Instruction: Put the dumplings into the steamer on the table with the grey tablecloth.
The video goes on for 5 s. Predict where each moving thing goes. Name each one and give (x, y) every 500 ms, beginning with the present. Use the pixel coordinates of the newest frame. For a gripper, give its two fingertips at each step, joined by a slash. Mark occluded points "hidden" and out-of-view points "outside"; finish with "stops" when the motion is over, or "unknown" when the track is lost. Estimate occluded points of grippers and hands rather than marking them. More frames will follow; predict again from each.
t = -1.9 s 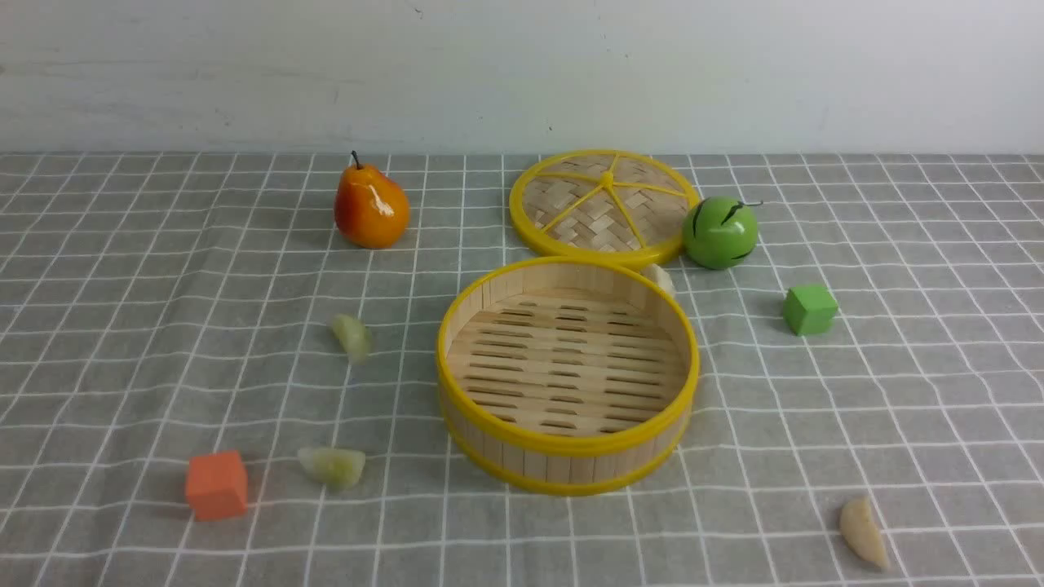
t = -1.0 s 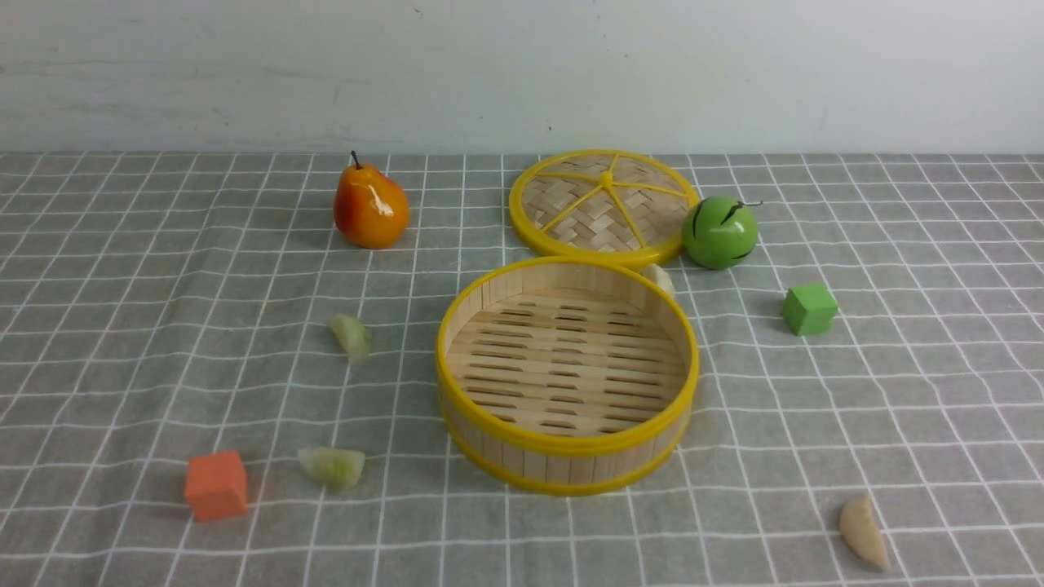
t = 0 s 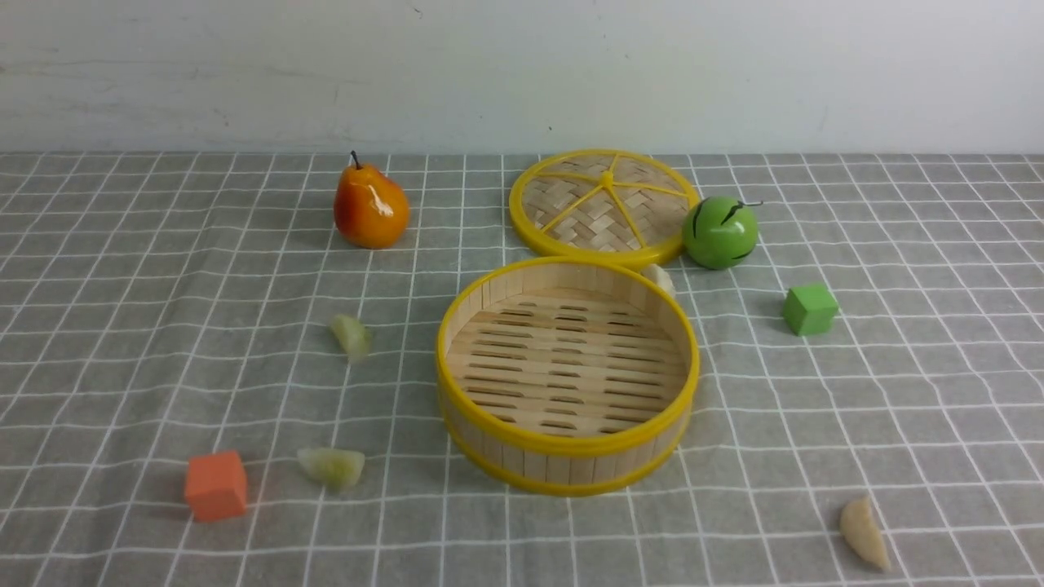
pale green dumpling: (349, 336) (349, 336) (349, 336) (349, 336) (349, 336) (469, 289) (519, 323) (526, 333) stops
pale green dumpling: (333, 466) (333, 466) (333, 466) (333, 466) (333, 466) (333, 466) (333, 466) (333, 466) (333, 466) (337, 451) (360, 389)
robot's left gripper: outside outside (228, 351)/(228, 351) (348, 289)/(367, 287) (333, 335)/(373, 328) (428, 259)/(457, 254) (510, 330)/(554, 329) (397, 222)/(477, 227) (306, 456)/(383, 466) (324, 468)/(355, 470) (387, 348)/(419, 348)
robot's right gripper: outside outside (1009, 525)/(1011, 525) (852, 581)/(854, 579) (850, 577)/(852, 575) (849, 574)/(852, 572) (847, 574)/(852, 570) (844, 578)/(851, 573) (842, 579)/(849, 574) (840, 576)/(849, 569) (838, 571)/(847, 565)

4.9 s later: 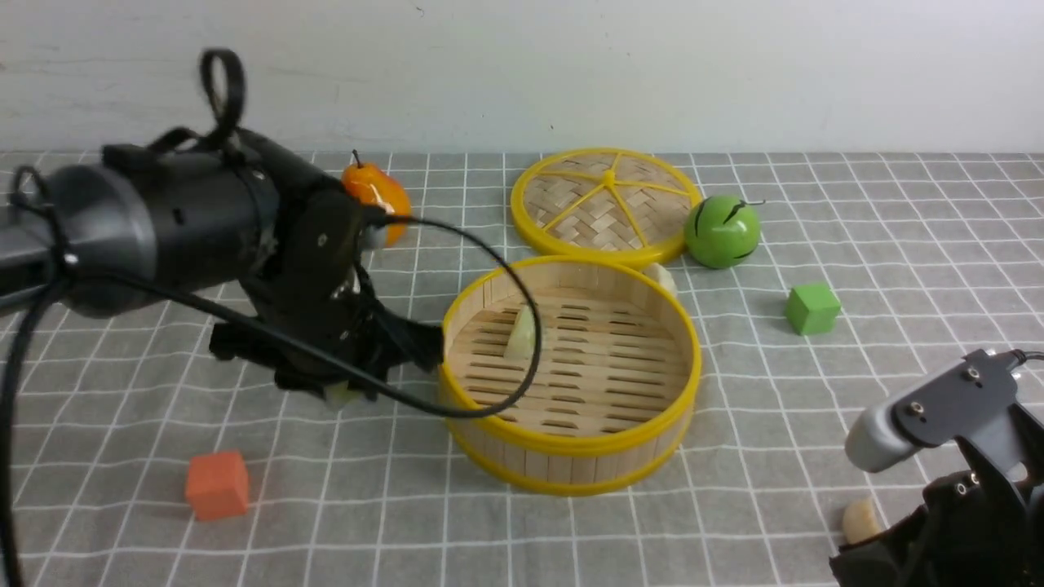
pale green dumpling: (339, 388) (443, 391) (546, 393) (551, 414) stops
cream dumpling: (863, 532) (863, 532) (863, 532) (866, 536) (766, 389) (689, 320) (645, 371) (628, 391) stops
cream dumpling: (657, 282) (657, 282) (657, 282) (657, 282) (657, 282) (657, 282) (657, 282) (657, 280) (659, 269) (664, 239) (604, 336)
robot's left gripper: (339, 391)/(371, 391) (530, 347)/(557, 351) (498, 329)/(559, 344) (202, 136)/(206, 137) outside (68, 523)/(68, 523) (68, 522)/(68, 522) (62, 519)/(62, 519) (95, 533)/(95, 534) (100, 535)/(102, 536) (105, 531)/(108, 532)
robot's right gripper: (839, 575)/(848, 568) (836, 568)/(847, 560) (838, 565)/(850, 557) (859, 516)/(910, 512) (815, 473)/(833, 469) (652, 327)/(668, 322) (612, 371)/(661, 361) (715, 220)/(769, 220) (653, 281)/(693, 281) (659, 245)/(682, 242) (583, 335)/(610, 327)

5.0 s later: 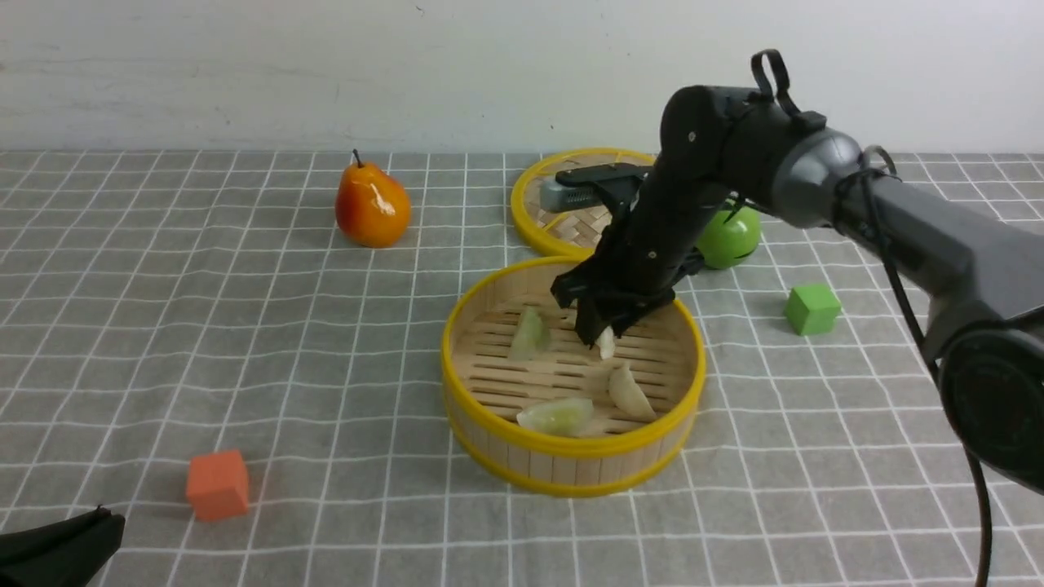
robot's left gripper: (105, 531)/(108, 532) (105, 531)/(111, 535) (103, 531)/(112, 536) (101, 532)/(112, 538) (99, 533)/(111, 540) (97, 532)/(113, 541) (93, 556)/(111, 565) outside outside stops
robot's right gripper: (583, 335)/(610, 327) (704, 40)/(761, 20) outside outside outside outside stops

